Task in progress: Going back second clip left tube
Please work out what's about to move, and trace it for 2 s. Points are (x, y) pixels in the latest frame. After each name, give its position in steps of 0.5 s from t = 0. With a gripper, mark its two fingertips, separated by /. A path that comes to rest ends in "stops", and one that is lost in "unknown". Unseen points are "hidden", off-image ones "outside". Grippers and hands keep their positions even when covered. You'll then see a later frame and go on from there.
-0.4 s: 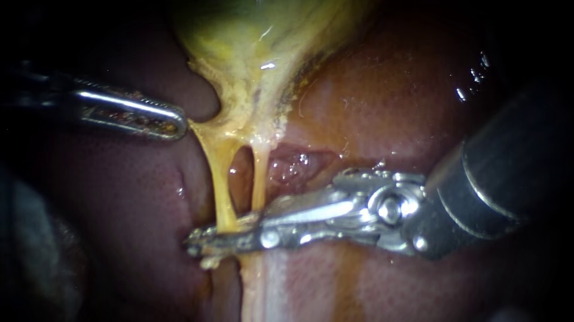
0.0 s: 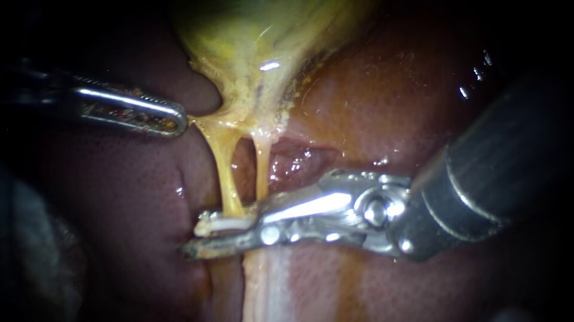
white surgical clip: (225, 223) (235, 207) (238, 208) (236, 208) (244, 214)
white surgical clip: (228, 241) (240, 221) (243, 221) (242, 221) (249, 226)
yellow tissue tube: (228, 190) (234, 181) (235, 181) (234, 181) (245, 185)
left gripper: (187, 119)/(185, 127) (187, 119)/(186, 127) (186, 119)/(184, 127) (185, 119)/(183, 127) (207, 123)/(205, 131)
right gripper: (196, 225)/(182, 251) (221, 186)/(200, 229) (265, 181)/(255, 238) (342, 159)/(338, 220) (351, 157)/(347, 219)

